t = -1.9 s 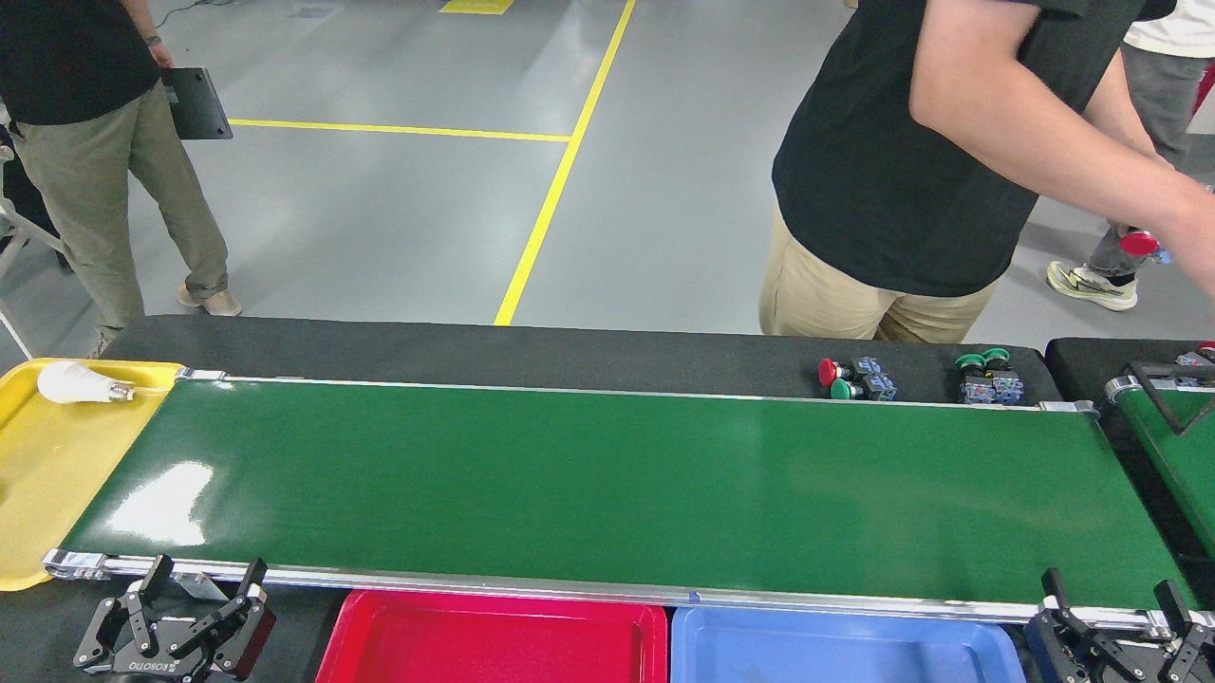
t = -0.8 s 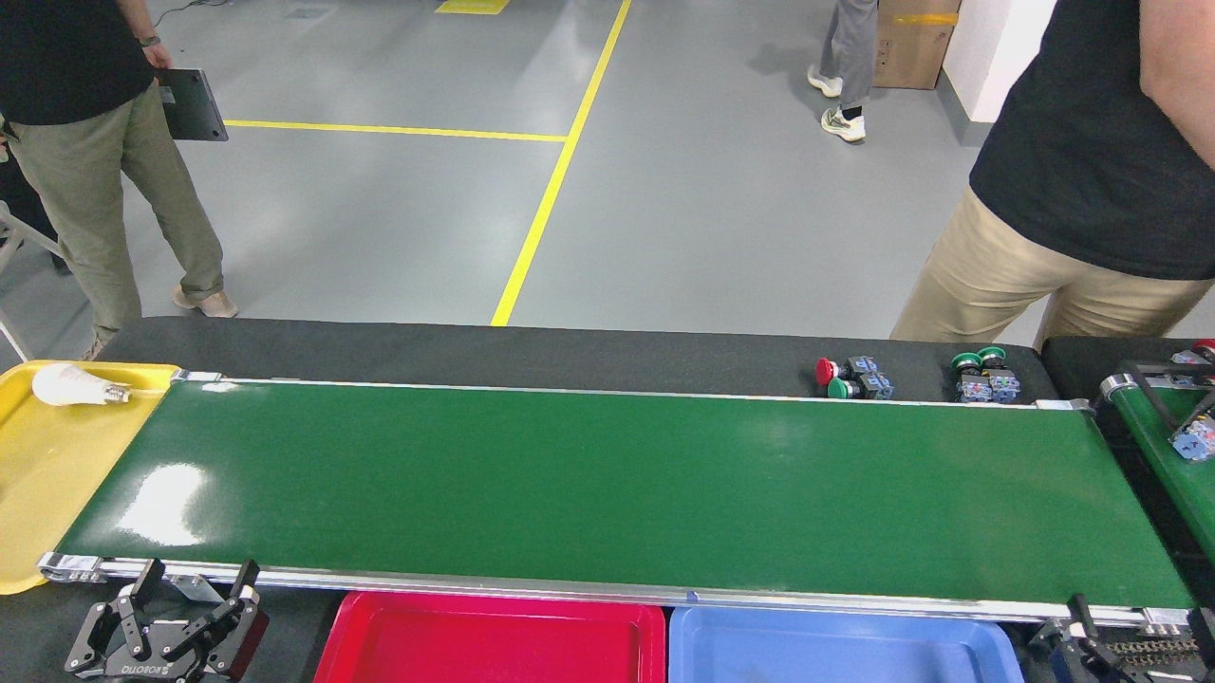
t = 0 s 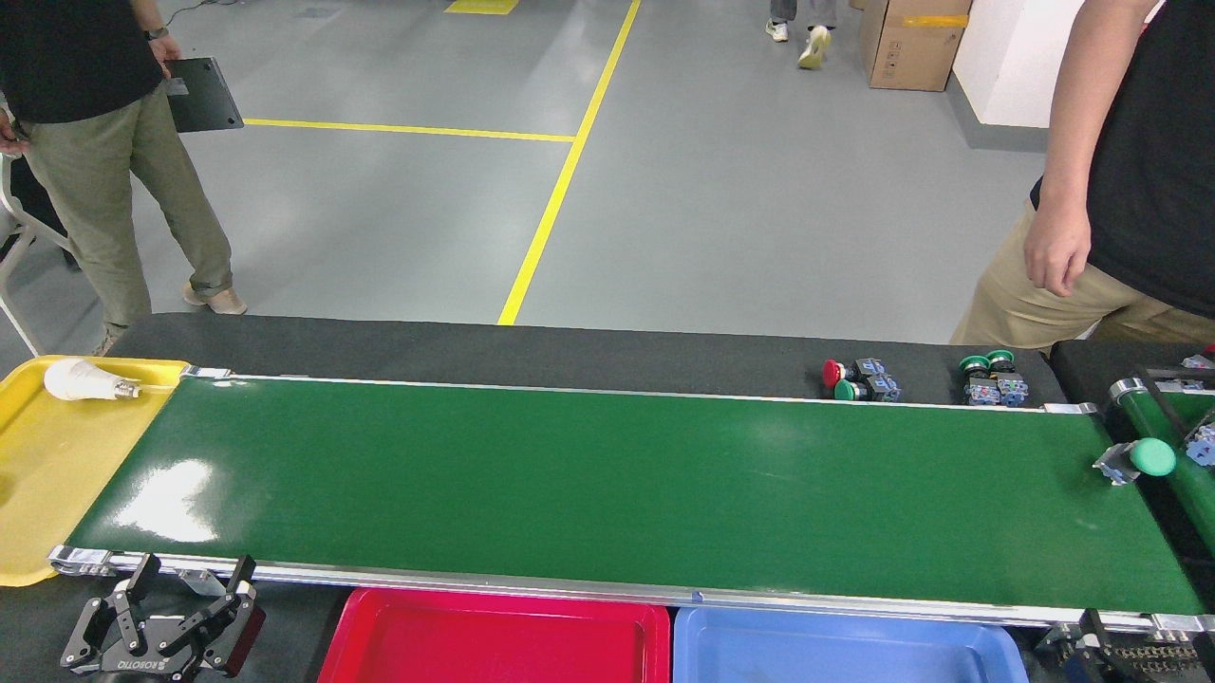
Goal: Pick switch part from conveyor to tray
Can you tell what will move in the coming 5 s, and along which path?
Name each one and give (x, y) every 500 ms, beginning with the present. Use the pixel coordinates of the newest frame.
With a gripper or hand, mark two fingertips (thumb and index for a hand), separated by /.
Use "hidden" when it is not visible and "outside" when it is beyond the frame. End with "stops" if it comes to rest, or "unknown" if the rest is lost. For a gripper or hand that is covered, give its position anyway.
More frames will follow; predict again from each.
green mushroom push button: (1133, 459) (1100, 457) (1054, 453) (1012, 451) (968, 449) (923, 446) (835, 465) (671, 537) (593, 623) (577, 651) (583, 651)
green mushroom push button: (1207, 442) (1194, 465) (1122, 456) (1075, 453) (1029, 450) (983, 445) (941, 440) (895, 436) (853, 433) (802, 429) (761, 427)
small red push button: hidden hidden (1166, 510) (1118, 504) (1071, 499) (1026, 496) (983, 492) (934, 489) (891, 488) (840, 482) (799, 480)
red mushroom push button: hidden hidden hidden (1152, 526) (1128, 524) (1079, 520) (1033, 516) (983, 512) (939, 509) (886, 503) (842, 501)
yellow mushroom push button: hidden hidden hidden hidden (1209, 463) (1181, 464) (1123, 460) (1066, 459) (1027, 459) (976, 453) (934, 451)
red mushroom push button: hidden hidden hidden hidden hidden hidden hidden (1191, 458) (1127, 460) (1066, 455) (1024, 454)
white circuit breaker: hidden hidden hidden hidden hidden hidden hidden hidden (1211, 465) (1193, 475) (1160, 493)
small red push button: (854, 372) (864, 376) (866, 376) (868, 377) (869, 378) (868, 379) (869, 370) (887, 340) hidden hidden hidden
green push button: (868, 389) (875, 393) (880, 393) (882, 394) (883, 395) (882, 393) (888, 375) (906, 340) hidden hidden hidden
green push button with yellow band: (980, 379) (989, 383) (994, 385) (996, 387) (997, 387) (997, 387) (1001, 374) (1012, 343) hidden hidden hidden
green push button: (1008, 378) (1018, 381) (1022, 384) (1024, 385) (1025, 385) (1025, 385) (1029, 372) (1037, 341) hidden hidden hidden
human hand on the left: (1075, 285)/(1057, 296) (1043, 292)/(1028, 303) (1059, 287)/(1044, 298) (1058, 289)/(1043, 301) (1048, 285)/(1034, 297) (972, 342)/(930, 332) (909, 385)/(842, 370) (924, 340)/(862, 357) outside (1156, 302)/(1177, 321) (1178, 347)/(1198, 358)
human hand on the right: outside outside outside outside outside outside (1080, 308)/(1097, 347) (1000, 326)/(1018, 368) outside outside outside
robot's right gripper: (1203, 641)/(1095, 621) (1200, 608)/(1095, 587) (1183, 581)/(1084, 557) (1112, 538)/(1022, 512) (1014, 475)/(933, 455) (941, 451)/(904, 443) (869, 457)/(863, 457) (639, 558)/(635, 563) (599, 599)/(546, 679) (904, 566)/(821, 574) (939, 553)/(855, 549)

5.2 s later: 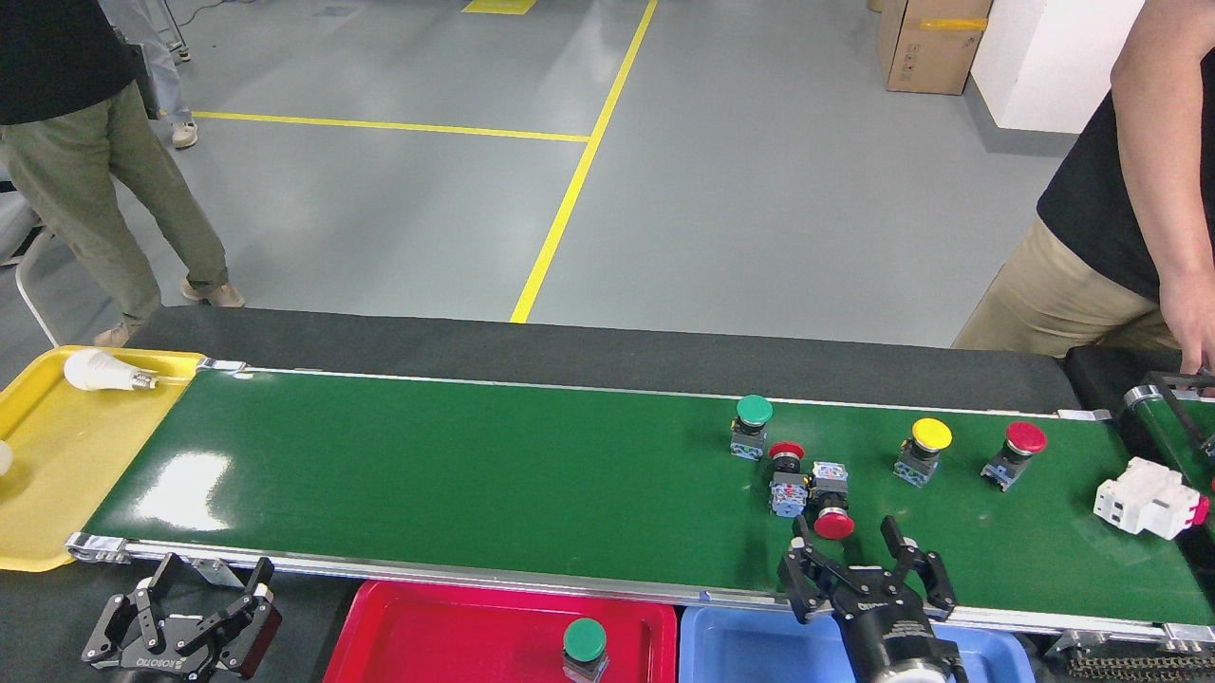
green mushroom push button: (585, 651) (586, 651) (587, 651) (587, 651) (585, 651) (577, 649) (560, 651) (560, 650) (577, 649) stops
green mushroom push button: (750, 427) (712, 424) (672, 421) (635, 419) (588, 417) (535, 417) (479, 421) (455, 460) (481, 634) (473, 647) (471, 648)
small red push button: (788, 480) (744, 474) (708, 465) (661, 473) (540, 564) (526, 632) (509, 655) (507, 655) (527, 655) stops
red mushroom push button: (830, 501) (791, 498) (745, 485) (698, 482) (573, 565) (486, 656) hidden hidden hidden hidden hidden
yellow mushroom push button: (923, 452) (882, 450) (840, 445) (800, 443) (753, 439) (697, 434) (634, 433) (593, 432) (576, 430) (535, 429) (491, 427)
red mushroom push button: (1014, 455) (973, 454) (931, 450) (891, 449) (842, 443) (783, 436) (721, 432) (679, 431) (661, 430) (620, 429) (577, 427)
white circuit breaker: (1149, 499) (1108, 505) (1064, 504) (1023, 502) (970, 497) (911, 485) (845, 475) (802, 473) (782, 478) (736, 476) (701, 506)
small red push button: hidden (1162, 478) (1136, 496) (1091, 496) (1038, 489) (976, 478) (911, 465) (867, 463) (851, 470) (808, 468) (763, 466)
green push button: hidden hidden hidden (1159, 512) (1104, 506) (1039, 492) (971, 477) (926, 474) (910, 484) (867, 484) (820, 481)
green push button with yellow band: hidden hidden hidden hidden (1190, 459) (1083, 430) (995, 411) (954, 408) (942, 419) (903, 419) (861, 416)
green push button: hidden hidden hidden hidden hidden (1187, 440) (1108, 424) (1019, 403) (992, 406) (955, 407) (912, 403)
red mushroom push button: hidden (1160, 336) (1194, 296) hidden hidden hidden hidden (1194, 438) (1179, 466) (1069, 475) (1030, 475)
red mushroom push button: hidden hidden hidden hidden hidden hidden hidden hidden hidden (1170, 460) (1109, 497)
human hand on the left: (1188, 368)/(1207, 376) (1176, 329)/(1151, 348) (1202, 268)/(1181, 296) outside outside (1122, 281)/(1103, 294) (1041, 262)/(1024, 275) (973, 246)/(958, 259) (933, 237)/(920, 248) (809, 184)/(799, 193) outside
human hand on the right: outside outside outside outside outside outside outside (1184, 238)/(1151, 278) (1147, 284)/(1129, 320) (1016, 243)/(1021, 264) (923, 254)/(932, 267)
robot's left gripper: (182, 559)/(267, 564) (182, 557)/(267, 563) (183, 556)/(267, 561) (182, 555)/(267, 561) (199, 477)/(282, 489) (423, 435)/(483, 468) (453, 429)/(508, 448) (458, 423)/(462, 423) (465, 580)/(520, 643) (237, 554)/(322, 559) (314, 479)/(387, 497)
robot's right gripper: (895, 527)/(813, 527) (820, 496)/(743, 501) (766, 467)/(692, 479) (701, 457)/(682, 462) (561, 554)/(521, 595) (581, 568)/(514, 638) (919, 566)/(832, 562) (898, 527)/(814, 525) (837, 495)/(764, 502) (753, 476)/(737, 480) (706, 497)/(700, 501)

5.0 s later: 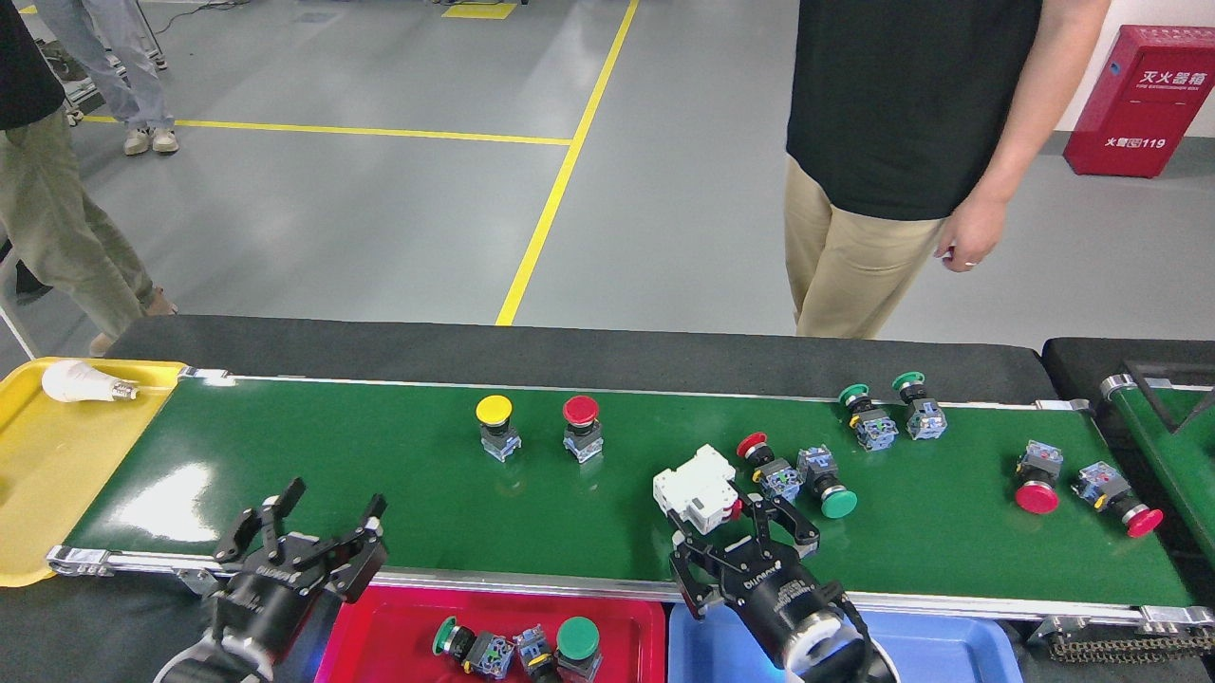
green mushroom push button: (579, 649) (560, 651) (561, 651) (572, 652) (579, 650) (579, 649) (569, 647) (570, 648) (581, 649) (609, 660) (625, 666)
yellow mushroom push button: (497, 427) (432, 431) (402, 465) (410, 575) (423, 661) (401, 669) (386, 673) (387, 672) stops
red mushroom push button: (583, 427) (519, 429) (481, 430) (453, 426) (423, 422) (385, 420) (335, 422) (302, 427) (370, 535) (452, 657) (452, 678)
white circuit breaker: (697, 490) (747, 657) (772, 680) (780, 681) (786, 681) (786, 681) (778, 680) (780, 679) (785, 681) hidden hidden
small red push button: (769, 467) (703, 461) (667, 462) (637, 462) (604, 460) (564, 458) (514, 457) (477, 456) (447, 453) (410, 450) (375, 448)
green push button: (826, 482) (760, 472) (722, 473) (691, 476) (657, 476) (614, 473) (564, 471) (526, 469) (495, 467) (456, 465) (420, 463)
green push button with yellow band: (868, 417) (802, 408) (767, 409) (741, 412) (711, 411) (673, 409) (626, 406) (590, 406) (562, 405) (529, 403) (496, 400)
green push button: (919, 404) (851, 395) (818, 396) (793, 399) (764, 400) (725, 397) (677, 395) (643, 393) (615, 393) (582, 392) (549, 391)
red mushroom push button: (1037, 476) (967, 461) (928, 461) (902, 468) (869, 471) (825, 468) (766, 464) (584, 558) (546, 626) (572, 642) (587, 643)
red mushroom push button: (1116, 499) (1041, 480) (1003, 481) (976, 491) (943, 494) (899, 489) (844, 482) (805, 481) (774, 483) (735, 483) (697, 482)
white circuit breaker: hidden (1171, 437) (1136, 450) (1099, 479) (1070, 487) (1025, 483) (968, 475) (929, 474) (899, 477) (860, 478) (823, 478)
human hand on the left: outside outside outside (586, 177)/(570, 196) (544, 231)/(531, 243) (564, 231)/(549, 243) (555, 233)/(540, 243) (560, 233)/(546, 244) (572, 231)/(559, 241) (568, 228)/(555, 239) (557, 229)/(547, 243)
human hand on the right: (940, 252)/(949, 266) (768, 269)/(776, 282) (779, 251)/(786, 263) (734, 232)/(741, 243) (742, 242)/(753, 253) (739, 253)/(751, 261) (727, 252)/(737, 261) (730, 249)/(739, 259) (746, 245)/(757, 257) (759, 253)/(770, 269) (768, 265)/(780, 285)
robot's left gripper: (295, 489)/(370, 505) (389, 453)/(452, 470) (401, 432)/(406, 433) (425, 573)/(488, 623) (281, 544)/(359, 560) (208, 529)/(292, 531) (310, 433)/(379, 437) (304, 418)/(307, 418) (367, 482)/(407, 494) (342, 573)/(405, 620) (192, 579)/(281, 583)
robot's right gripper: (705, 490)/(699, 493) (755, 665)/(746, 678) (865, 626)/outside (1074, 610)/(982, 602) (951, 512)/(864, 515) (866, 485)/(786, 487) (794, 471)/(789, 471) (594, 531)/(587, 537) (573, 594)/(504, 665) (880, 570)/(795, 578) (796, 496)/(716, 511)

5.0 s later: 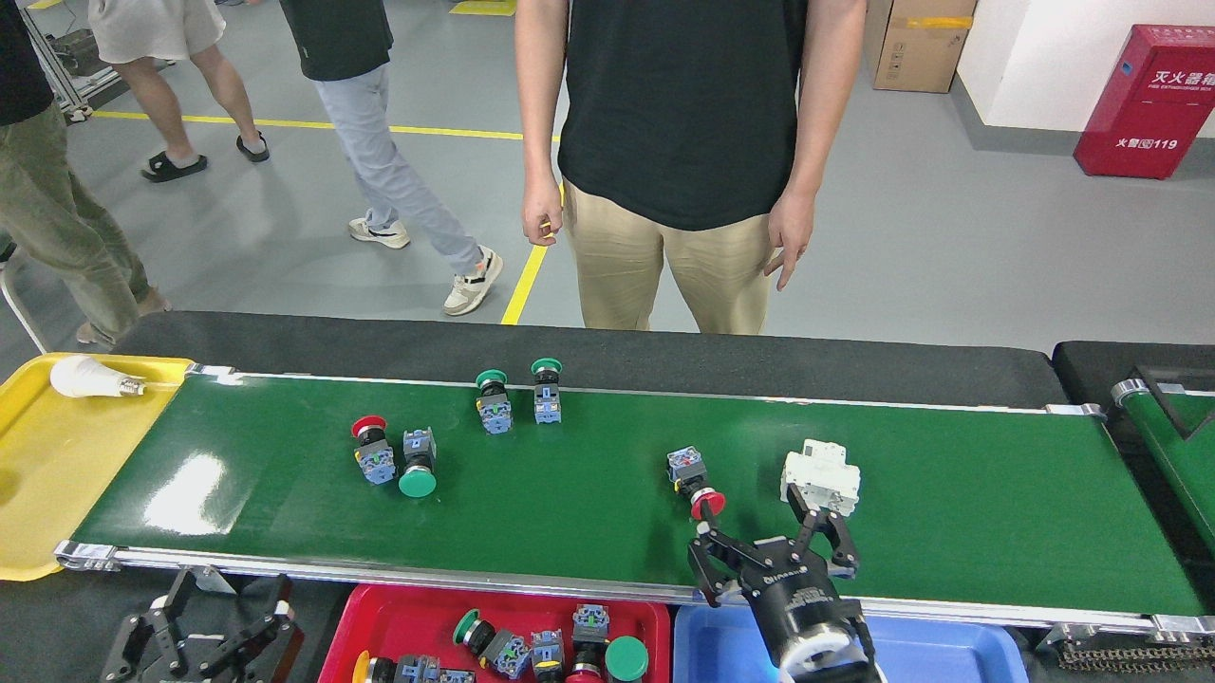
green mushroom push button: (626, 666) (625, 664) (619, 662) (609, 660) (602, 662) (600, 666) (610, 668) stops
green mushroom push button: (492, 643) (492, 641) (486, 641) (475, 641) stops
yellow mushroom push button: (397, 672) (395, 670) (389, 672) (380, 675) stops
small red push button: (372, 448) (334, 444) (288, 448) (243, 438) (216, 436) (288, 463) (483, 637) stops
green push button: (418, 463) (378, 459) (330, 443) (276, 442) (248, 442) (302, 484) (465, 675) stops
green push button with yellow band: (494, 400) (456, 398) (411, 400) (359, 404) (310, 408) (270, 408) (242, 407) (215, 403) (184, 400) (143, 408) (104, 423)
green push button: (547, 391) (511, 387) (465, 389) (412, 391) (364, 394) (321, 398) (296, 394) (269, 390) (236, 389) (196, 391) (158, 391)
red mushroom push button: (589, 643) (589, 643) (581, 643) (571, 643) (564, 645) (564, 647) (572, 649) stops
red mushroom push button: (695, 482) (652, 478) (616, 480) (483, 641) (459, 675) (452, 681) hidden hidden hidden hidden hidden
white circuit breaker: (820, 478) (775, 474) (725, 469) (668, 465) (616, 465) (573, 469) (542, 468) (508, 466) (468, 465) (427, 464) (394, 461)
human hand on the left: (556, 230)/(547, 243) (560, 235)/(550, 248) (554, 233)/(545, 247) (539, 231)/(532, 247) (525, 233)/(519, 248) (519, 233)/(515, 248) (531, 231)/(527, 246) (542, 229)/(537, 244) stops
human hand on the right: (769, 266)/(780, 286) (765, 260)/(773, 278) (761, 265)/(771, 286) (737, 264)/(750, 283) (722, 262)/(736, 281) (720, 260)/(733, 279) (732, 260)/(743, 279) (742, 263)/(753, 282) stops
robot's left gripper: (198, 575)/(287, 580) (307, 473)/(379, 485) (268, 466)/(342, 459) (238, 453)/(310, 437) (228, 438)/(232, 437) (293, 481)/(338, 489) (382, 604)/(443, 658) (121, 634)/(215, 637) (235, 516)/(309, 543) (368, 475)/(425, 506) (371, 465)/(429, 488)
robot's right gripper: (788, 490)/(708, 505) (665, 470)/(647, 475) (620, 480)/(618, 481) (533, 601)/(469, 679) (695, 534)/(615, 572) (959, 601)/(870, 600) (957, 598)/(869, 600) (955, 604)/(868, 607) (957, 604)/(869, 606) (952, 601)/(865, 605) (949, 596)/(863, 600)

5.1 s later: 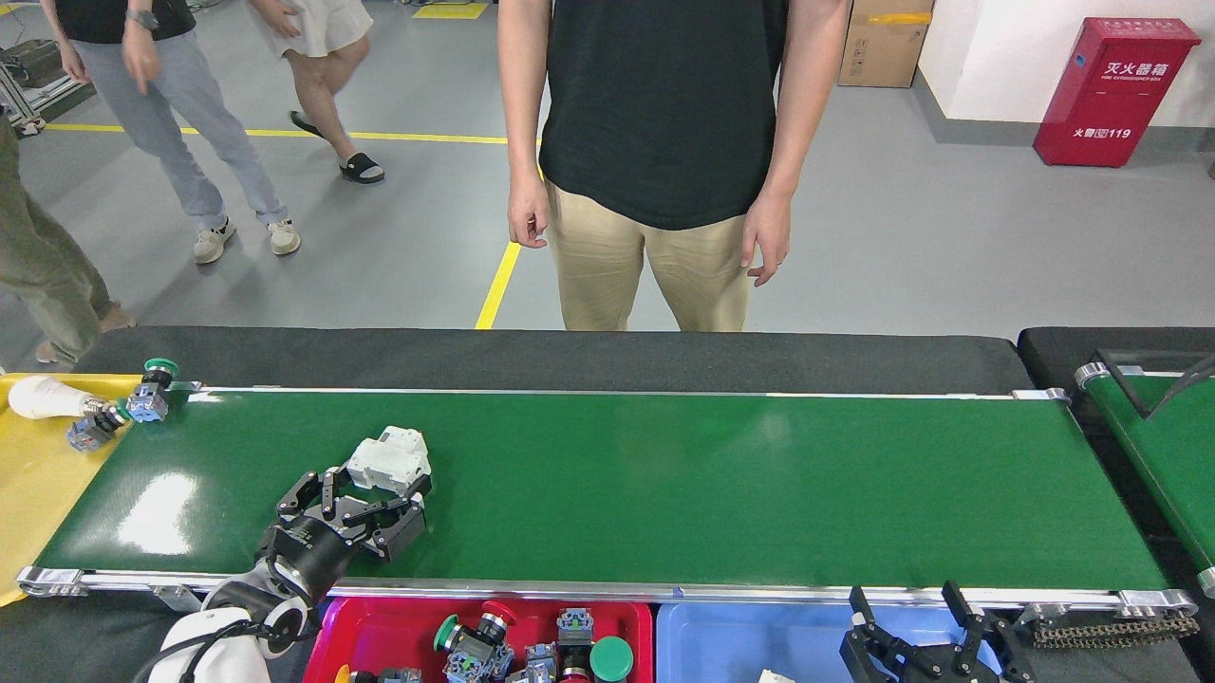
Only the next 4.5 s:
white circuit breaker: (777, 681) (777, 681) (777, 681) (777, 681) (777, 681) (779, 681) (782, 681) (782, 681) (777, 653) (733, 426)
green push button with yellow band: (99, 425) (68, 425) (55, 431) (58, 431) (57, 431) (48, 405) (80, 357) (337, 237) (428, 224) (511, 253)
green push button: (152, 391) (123, 414) (110, 421) (113, 421) (111, 421) (82, 395) (94, 349) (353, 245) (450, 234) (531, 256)
white circuit breaker: (389, 461) (445, 470) (731, 616) (727, 628) (723, 630) (729, 631) (735, 632) (743, 637) (812, 650) (748, 415)
human hand on the left: (543, 231)/(537, 247) (554, 231)/(546, 248) (541, 231)/(536, 247) (468, 245)/(452, 259) (195, 373)/(155, 382) (100, 393)/(57, 411) (122, 358)/(84, 386) (378, 251)/(363, 281) (472, 227)/(461, 265) (542, 236)/(553, 272)
human hand on the right: (744, 266)/(756, 285) (757, 266)/(768, 286) (743, 267)/(754, 286) (774, 280)/(784, 297) (696, 264)/(711, 278) (641, 260)/(658, 276) (624, 292)/(643, 311) (718, 491)/(749, 505) (808, 647)/(856, 656) (711, 406)/(790, 452)
robot's left gripper: (369, 464)/(427, 484) (433, 455)/(442, 459) (715, 590)/(766, 674) (616, 562)/(675, 640) (180, 651)/(273, 653) (182, 604)/(272, 610) (193, 580)/(282, 587) (166, 589)/(261, 589) (162, 597)/(257, 596) (158, 600)/(252, 599)
robot's right gripper: (949, 591)/(862, 596) (949, 585)/(862, 590) (948, 577)/(861, 582) (946, 572)/(860, 578) (974, 568)/(885, 573) (1065, 555)/(970, 556) (1086, 557)/(989, 556) (1077, 558)/(981, 557) (1077, 574)/(981, 572) (1076, 572)/(981, 570)

